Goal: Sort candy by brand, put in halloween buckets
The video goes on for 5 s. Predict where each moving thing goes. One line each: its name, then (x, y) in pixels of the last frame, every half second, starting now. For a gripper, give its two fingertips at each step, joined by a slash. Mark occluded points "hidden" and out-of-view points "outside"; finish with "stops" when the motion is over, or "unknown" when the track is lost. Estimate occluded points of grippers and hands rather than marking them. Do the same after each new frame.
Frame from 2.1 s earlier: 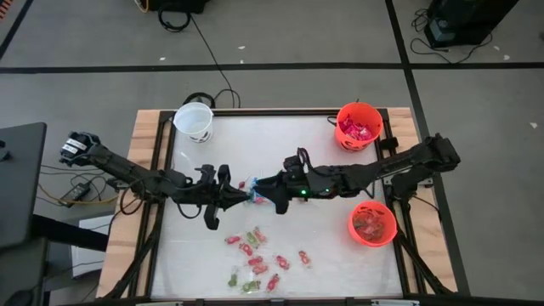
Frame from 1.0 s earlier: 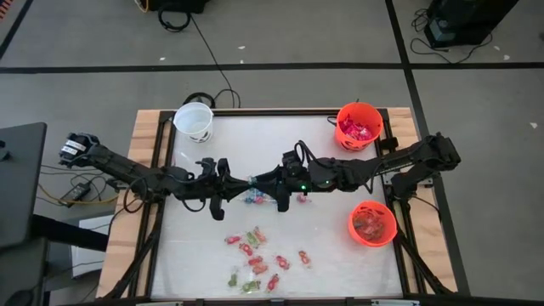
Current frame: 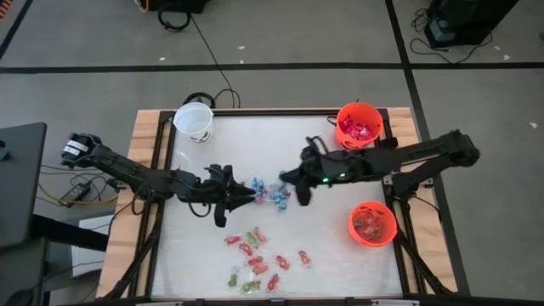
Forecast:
green wrapped candy: (281, 178) (339, 197) (360, 229) hidden hidden hidden hidden hidden hidden hidden hidden
pink wrapped candy: (232, 240) (232, 240) (232, 240) (232, 240) (232, 240) (233, 239) (237, 238) (239, 238) (240, 238) (241, 238) (243, 235)
robot's left gripper: (255, 192)/(255, 198) (248, 208)/(247, 214) (242, 212)/(242, 218) (239, 213)/(239, 220) (234, 233)/(233, 241) (232, 229)/(232, 237) (235, 234)/(235, 235) (247, 215)/(247, 215) (251, 204)/(251, 204) (239, 224)/(238, 230) (242, 233)/(242, 240)
robot's right gripper: (280, 179)/(280, 179) (336, 189)/(336, 189) (368, 209)/(368, 209) (366, 216)/(372, 211) (347, 201)/(354, 195) (336, 203)/(343, 196) (334, 200)/(340, 194) (317, 208)/(322, 201) (283, 202)/(286, 197) (272, 213)/(276, 208) (274, 215)/(277, 210)

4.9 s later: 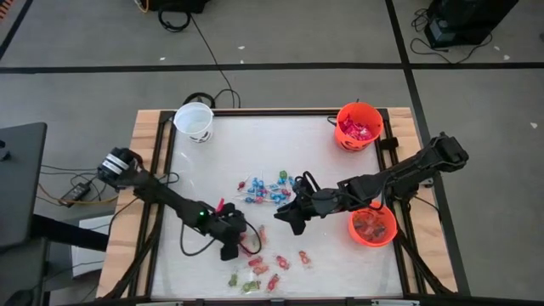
pink wrapped candy: (241, 238) (250, 224) (261, 212) (263, 211) (274, 206) (298, 205) (339, 216) (367, 231) stops
robot's left gripper: (242, 231)/(242, 240) (252, 222)/(252, 223) (263, 209)/(263, 210) (266, 206)/(266, 207) (261, 204)/(261, 210) (238, 208)/(238, 217) (221, 195)/(222, 204) (228, 216)/(228, 223) (233, 242)/(231, 251) (245, 249)/(242, 257) (245, 249)/(245, 250)
robot's right gripper: (274, 215)/(277, 210) (274, 217)/(278, 213) (268, 207)/(271, 203) (267, 204)/(268, 201) (271, 198)/(271, 198) (300, 196)/(300, 196) (337, 206)/(338, 206) (371, 218)/(371, 218) (352, 200)/(361, 194) (341, 200)/(349, 193) (337, 204)/(345, 198)

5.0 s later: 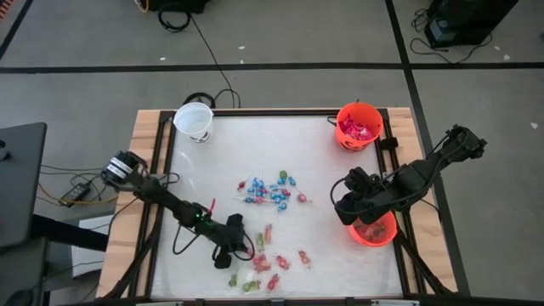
red wrapped candy: (248, 251) (257, 220) (264, 212) (264, 211) hidden hidden hidden hidden (371, 224) stops
orange wrapped candy: (268, 234) (269, 233) (269, 233) (269, 233) (269, 233) (269, 233) (269, 233) (269, 233) (269, 233) (268, 232) (276, 225)
robot's left gripper: (245, 249)/(245, 250) (253, 220)/(253, 220) (260, 212)/(260, 212) (260, 210)/(260, 210) (261, 207)/(261, 207) (249, 221)/(248, 229) (245, 226)/(244, 235) (247, 220)/(247, 228) (230, 198)/(230, 207) (216, 191)/(217, 199) (217, 195)/(219, 203)
robot's right gripper: (337, 204)/(345, 198) (302, 215)/(308, 208) (273, 218)/(277, 212) (267, 213)/(272, 207) (264, 212)/(266, 210) (302, 210)/(303, 210) (381, 229)/(382, 229) (352, 220)/(362, 213) (284, 233)/(289, 224) (266, 236)/(271, 229) (274, 228)/(274, 228)

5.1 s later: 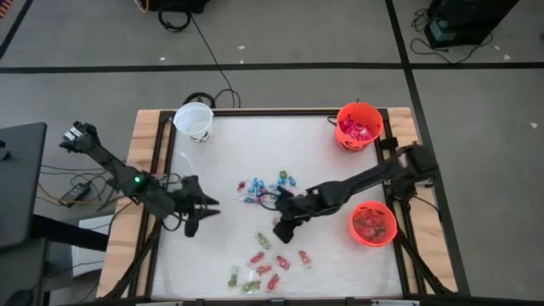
orange wrapped candy: (278, 224) (340, 229) (377, 232) (376, 232) (375, 232) (375, 232) (375, 232) (375, 232) hidden hidden hidden
green wrapped candy: (264, 241) (264, 241) (264, 240) (266, 240) (267, 239) (276, 229) (279, 226) hidden hidden hidden hidden
robot's left gripper: (220, 203)/(220, 211) (236, 216)/(235, 225) (250, 222)/(248, 230) (254, 229)/(251, 238) (263, 234)/(261, 239) (273, 225)/(273, 226) (277, 224)/(277, 224) (275, 226)/(274, 229) (250, 217)/(248, 223) (240, 229)/(238, 234) (232, 255)/(228, 261)
robot's right gripper: (278, 227)/(279, 227) (351, 222)/(351, 222) (374, 218)/(375, 218) (364, 219)/(374, 213) (346, 217)/(357, 212) (290, 235)/(297, 228) (273, 234)/(280, 227) (288, 230)/(289, 229) (356, 217)/(356, 217) (373, 222)/(375, 220) (355, 216)/(365, 211)

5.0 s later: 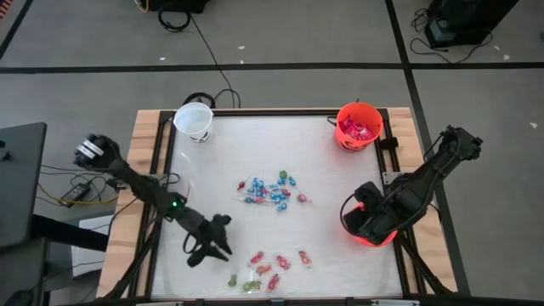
green wrapped candy: (233, 279) (233, 279) (234, 281) (254, 242) (270, 226) (286, 222) (299, 218) hidden hidden (369, 229) (369, 229)
red wrapped candy: (257, 258) (257, 258) (257, 258) (257, 258) (257, 258) (257, 258) (257, 258) (257, 258) (257, 258) (258, 256) (266, 244)
robot's left gripper: (232, 255)/(228, 261) (236, 266)/(232, 272) (236, 273)/(235, 273) (250, 245)/(250, 245) (270, 213)/(270, 213) (275, 211)/(275, 211) (265, 226)/(264, 232) (261, 234)/(260, 240) (262, 238)/(260, 245) (258, 254)/(256, 263) (260, 248)/(260, 250)
robot's right gripper: (355, 216)/(365, 211) (351, 212)/(360, 207) (351, 215)/(361, 210) (328, 214)/(337, 209) (282, 219)/(288, 214) (275, 217)/(278, 215) (309, 207)/(309, 207) (376, 218)/(376, 218) (365, 224)/(370, 221) (355, 211)/(365, 206) (351, 206)/(360, 200)

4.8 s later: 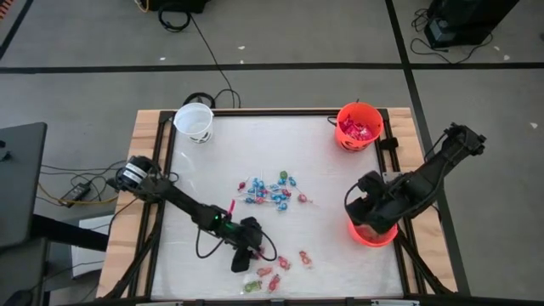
red wrapped candy: (258, 253) (276, 229) (286, 211) (289, 211) hidden hidden hidden hidden hidden hidden hidden
green wrapped candy: (252, 286) (252, 286) (252, 286) (252, 286) (252, 286) (252, 286) (252, 286) (252, 286) (253, 287) (256, 281) (268, 259)
orange wrapped candy: (264, 271) (264, 271) (264, 271) (264, 271) (264, 271) (264, 271) (264, 271) (264, 271) (264, 271) (265, 269) (273, 253)
robot's left gripper: (260, 248)/(259, 256) (276, 230)/(276, 232) (285, 211)/(285, 213) (285, 210)/(285, 212) (276, 222)/(274, 230) (267, 236)/(265, 244) (261, 250)/(258, 258) (251, 275)/(246, 284) (254, 278)/(251, 287) (252, 278)/(251, 282) (269, 254)/(269, 255)
robot's right gripper: (353, 208)/(363, 202) (328, 218)/(335, 211) (291, 212)/(297, 206) (285, 207)/(287, 205) (319, 203)/(320, 202) (368, 217)/(369, 216) (361, 222)/(366, 217) (349, 211)/(358, 205) (353, 209)/(362, 201) (353, 210)/(362, 202) (322, 240)/(328, 231)

